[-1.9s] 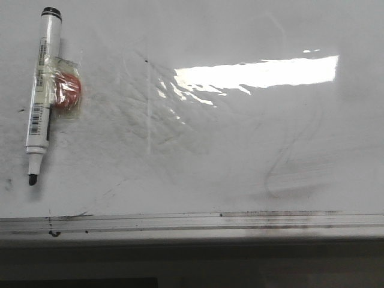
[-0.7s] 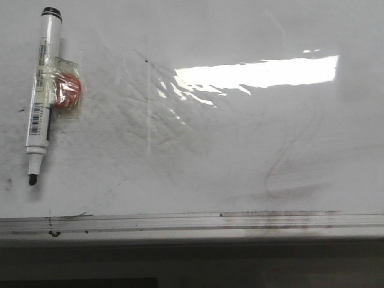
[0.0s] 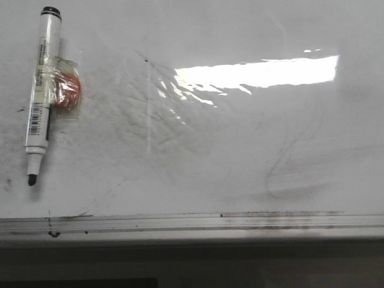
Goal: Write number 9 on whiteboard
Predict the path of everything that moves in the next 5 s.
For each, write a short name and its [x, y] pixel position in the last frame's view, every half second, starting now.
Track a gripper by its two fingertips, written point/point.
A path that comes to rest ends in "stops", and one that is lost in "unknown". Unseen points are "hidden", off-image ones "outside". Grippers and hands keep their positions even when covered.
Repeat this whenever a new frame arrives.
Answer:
white marker with taped red magnet: [47, 94] [47, 94] [47, 94] [47, 94] [49, 93] [58, 91] [110, 77] [148, 82] [147, 53] [147, 25] hidden
left gripper: outside outside outside outside [39, 115]/[24, 116] [60, 128]/[47, 123] [101, 126]/[84, 112] [123, 143]/[109, 114] [97, 94]/[82, 67] [71, 44]/[55, 21] outside
right gripper: outside outside outside outside outside outside outside [159, 31]/[213, 30] [164, 22]/[204, 20] [169, 12]/[195, 11] outside

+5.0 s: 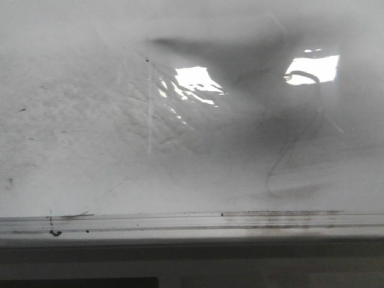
white marker with taped red magnet: hidden [165, 5] [166, 1] [148, 27] [126, 40] [91, 43] [46, 59] [29, 80] [36, 82] [42, 84] [41, 84]
left gripper: outside outside outside outside [87, 102]/[66, 69] [95, 109]/[71, 86] [56, 112]/[40, 109] [46, 122]/[32, 127] [55, 117]/[40, 120] [62, 112]/[47, 115] outside
right gripper: outside outside outside outside [146, 6]/[176, 9] [121, 4]/[166, 11] [102, 6]/[167, 19] [97, 10]/[169, 25] [98, 11]/[170, 26] [98, 11]/[170, 27] outside

